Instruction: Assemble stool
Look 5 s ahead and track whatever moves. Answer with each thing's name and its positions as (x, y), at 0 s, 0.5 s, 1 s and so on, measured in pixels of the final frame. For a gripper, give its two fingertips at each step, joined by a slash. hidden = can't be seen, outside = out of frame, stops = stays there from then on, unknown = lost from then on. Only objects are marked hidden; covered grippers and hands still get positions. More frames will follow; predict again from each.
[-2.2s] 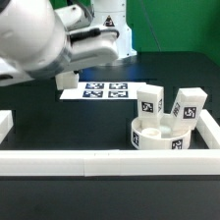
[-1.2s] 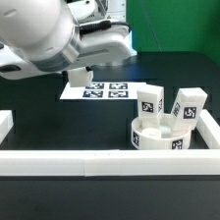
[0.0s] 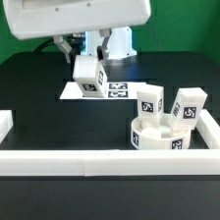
white stool leg: (90, 77) (83, 85) (106, 81) (125, 81) (141, 85) (151, 90) (153, 97) (150, 101) (148, 103) (150, 104) (150, 105)
gripper: (75, 64)/(96, 62) (71, 67)/(92, 65) (88, 56)/(110, 55) (129, 55)/(152, 52) (130, 53)/(153, 51) (145, 68)/(167, 67) (147, 75)/(169, 74) (141, 76)/(163, 75) (138, 80)/(160, 79) (140, 80)/(162, 79) (141, 82)/(163, 81)

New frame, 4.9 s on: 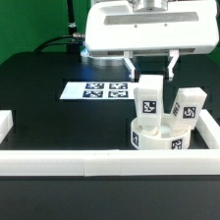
white stool leg: (150, 104) (150, 109) (151, 110) stops
gripper: (140, 80)/(162, 80) (140, 86)/(162, 86) (142, 90)/(163, 90) (134, 87)/(172, 86) (131, 69)/(174, 66) (130, 76)/(172, 73) (133, 82)/(175, 76) (131, 90)/(173, 86) (131, 91)/(173, 88) (137, 92)/(179, 94) (129, 96)/(172, 97)

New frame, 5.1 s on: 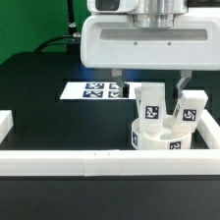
white stool leg: (152, 110) (150, 110) (162, 111) (172, 112) (176, 113) (178, 114) (180, 116) stops
white stool leg: (150, 107) (149, 107) (169, 108) (169, 108) (165, 106) (163, 107) (160, 107) (158, 108) stops
white stool leg: (189, 113) (188, 113) (203, 119) (206, 119) (207, 116) (205, 114) (204, 111) (203, 109) stops
round white stool seat: (162, 135) (160, 135) (178, 140) (179, 140) (179, 138) (178, 137) (178, 136) stops
gripper: (129, 97)/(172, 98) (139, 97)/(162, 98) (150, 98)/(170, 100) (165, 97)/(178, 101) (171, 97)/(179, 101) (178, 99)/(174, 102) (183, 98)/(173, 102) (186, 84)/(175, 91) (176, 90)/(193, 93) (168, 93)/(203, 92) (161, 94)/(206, 91)

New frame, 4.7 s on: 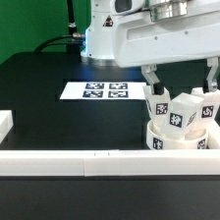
white stool leg: (181, 117) (181, 117) (181, 117) (181, 117) (181, 117) (181, 117) (180, 117) (177, 118) (183, 120) (184, 120) (189, 120)
white stool leg: (158, 108) (158, 108) (158, 108) (158, 108) (158, 108) (158, 108) (158, 108) (157, 108) (157, 111) (155, 112) (159, 116)
white stool leg: (203, 109) (203, 109) (203, 109) (203, 109) (203, 109) (203, 109) (203, 110) (202, 110) (201, 108) (197, 106) (191, 107)
gripper: (163, 94)/(205, 91) (159, 95)/(206, 91) (174, 102)/(210, 95) (172, 102)/(205, 95) (171, 103)/(205, 94) (160, 105)/(193, 96) (164, 107)/(184, 101) (165, 106)/(184, 102) (172, 105)/(195, 106) (175, 104)/(197, 108) (182, 103)/(200, 109)

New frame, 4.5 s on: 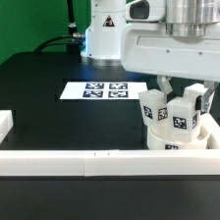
white stool leg: (184, 120) (189, 120) (194, 121) (198, 121) stops
white stool leg: (155, 112) (159, 116) (162, 120) (166, 124) stops
white stool leg: (197, 106) (191, 107) (186, 107) (180, 107) (180, 107) (178, 107) stops
round white stool seat: (178, 138) (179, 139) (180, 141) stops
gripper: (175, 104)/(197, 108) (182, 103)/(200, 109) (199, 104)/(205, 110) (203, 104)/(203, 110) (211, 105)/(201, 109) (209, 101)/(195, 107) (209, 90)/(200, 96) (201, 88)/outside (193, 89)/outside (191, 89)/outside (196, 94)/outside

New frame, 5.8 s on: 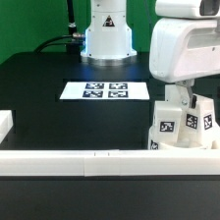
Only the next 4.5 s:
white stool leg: (198, 121) (198, 121) (197, 121) (200, 122) (201, 122) (204, 122) (206, 122) (205, 122) (204, 121) (203, 121)
white stool leg: (167, 124) (161, 122) (159, 123) (160, 123) (160, 123) (160, 122) stops
gripper: (193, 105)/outside (185, 113)/(214, 105) (191, 111)/(206, 107) (189, 110)/(211, 109) (191, 108)/(214, 111) (197, 107)/(216, 112) (204, 107)/(213, 112) (210, 108)/(207, 113) (217, 108)/(208, 112) (217, 107)/(205, 112)

